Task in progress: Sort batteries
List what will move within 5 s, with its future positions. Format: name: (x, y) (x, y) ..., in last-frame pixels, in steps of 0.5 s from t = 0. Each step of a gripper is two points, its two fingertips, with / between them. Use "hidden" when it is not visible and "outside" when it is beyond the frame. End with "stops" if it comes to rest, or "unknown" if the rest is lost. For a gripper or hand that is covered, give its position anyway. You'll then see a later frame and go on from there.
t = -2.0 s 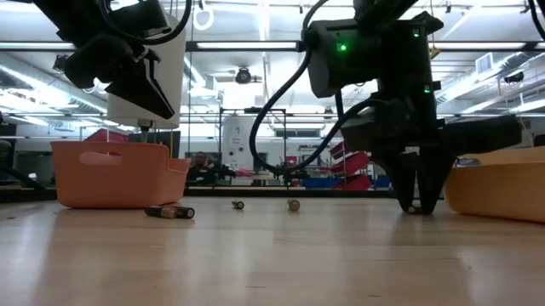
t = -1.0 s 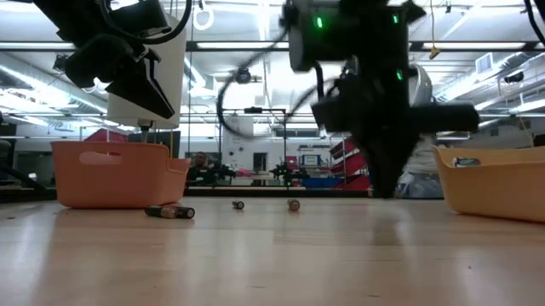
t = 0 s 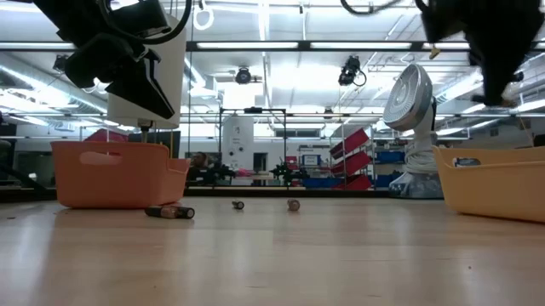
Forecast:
small black and copper battery: (494, 101) (528, 142) hidden hidden hidden hidden hidden hidden hidden hidden hidden
robot's right gripper: (493, 102)/(493, 102) outside outside outside outside outside outside (398, 64)/(402, 69) (313, 49)/(315, 53) (278, 79)/(282, 83) (277, 135)/(281, 137)

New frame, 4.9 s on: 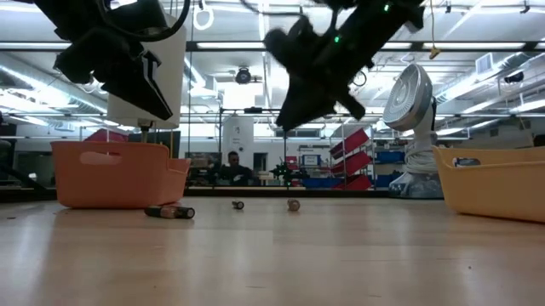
black and copper battery: (294, 205) (294, 205) (294, 205) (294, 205) (296, 205) (303, 205) (310, 204) (307, 205) (305, 206) (308, 206) (314, 205)
robot's left gripper: (170, 116)/(167, 117) (172, 114)/(170, 115) (182, 105)/(180, 105) stops
robot's right gripper: (279, 124)/(283, 126) (295, 165)/(300, 166) (296, 173)/(306, 176) (288, 195)/(302, 197) (282, 203)/(297, 205) (292, 208)/(299, 209) (295, 209)/(298, 209) (289, 182)/(289, 182) (290, 179)/(293, 180) (299, 179)/(307, 172) (312, 199)/(321, 192)

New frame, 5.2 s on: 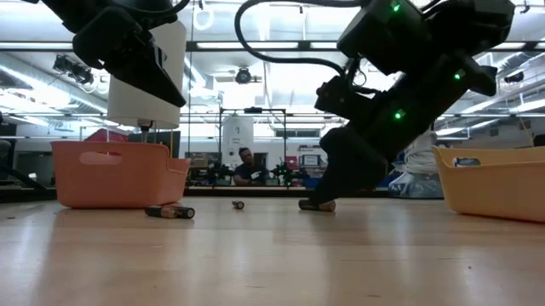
black and copper battery: (317, 205) (318, 205) (317, 204) (315, 193) (325, 143) (405, 103) (470, 115) (531, 139) hidden hidden hidden
robot's right gripper: (312, 201)/(320, 195) (312, 211)/(319, 209) (318, 214)/(319, 213) (311, 196)/(312, 196) (312, 140)/(314, 141) (405, 100)/(404, 101) (492, 105)/(492, 107) outside outside outside outside

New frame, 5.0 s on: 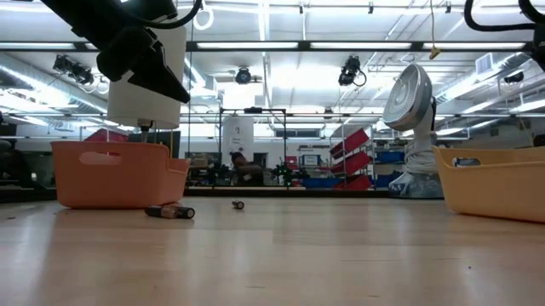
small black and copper battery: (238, 205) (238, 205) (238, 205) (238, 205) (238, 205) (238, 205) (239, 205) (240, 205) (240, 204) (240, 204) (276, 182)
robot's left gripper: (187, 98)/(188, 99) (187, 98)/(188, 99) (186, 102)/(185, 103) (183, 104)/(182, 104) (163, 119)/(162, 121) stops
robot's right gripper: outside (493, 50)/(494, 55) (336, 44)/(337, 44) (265, 74)/(265, 74) (240, 115)/(240, 115) (227, 161)/(233, 161) (230, 189)/(242, 186) (239, 203)/(250, 200) (245, 210)/(251, 209) (245, 210)/(246, 210) (246, 179)/(247, 180)

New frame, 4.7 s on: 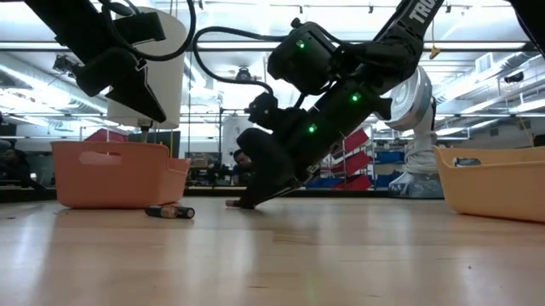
small black and copper battery: (240, 204) (300, 167) (361, 129) (409, 99) hidden hidden hidden hidden hidden hidden hidden
robot's right gripper: (244, 206)/(245, 206) (259, 154)/(259, 154) (335, 100)/(335, 101) (439, 100)/(439, 101) outside outside outside (516, 144)/(513, 150) (382, 44)/(380, 54) (316, 35)/(316, 43) (246, 57)/(251, 62)

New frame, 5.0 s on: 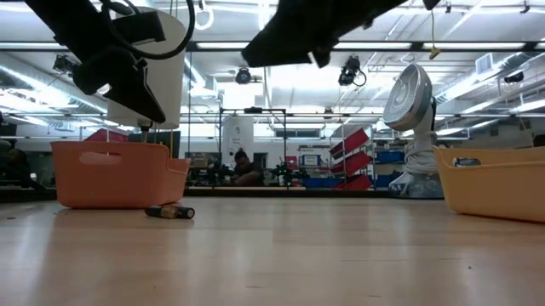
black and copper battery: (181, 212) (181, 212) (181, 212) (181, 212) (181, 212) (177, 212) (171, 212) (198, 193) (290, 111) (324, 31) (325, 25)
black and copper battery: (161, 212) (161, 212) (161, 212) (161, 212) (160, 212) (153, 212) (141, 213) (80, 222) (14, 231) hidden hidden
robot's left gripper: (163, 118)/(163, 120) (157, 124)/(156, 126) (157, 125)/(155, 126) (157, 125)/(156, 126) (158, 124)/(156, 126) (158, 124)/(157, 125) (157, 124)/(156, 126) (157, 124)/(156, 126) (94, 134)/(82, 131) outside outside
robot's right gripper: (246, 57)/(251, 62) (216, 117)/(223, 121) (184, 182)/(195, 183) (184, 183)/(199, 183) (182, 204)/(197, 200) (181, 222)/(194, 218) (189, 233)/(191, 232) (212, 193)/(213, 193) (317, 111)/(317, 112) (344, 26)/(344, 27) (346, 23)/(346, 24)

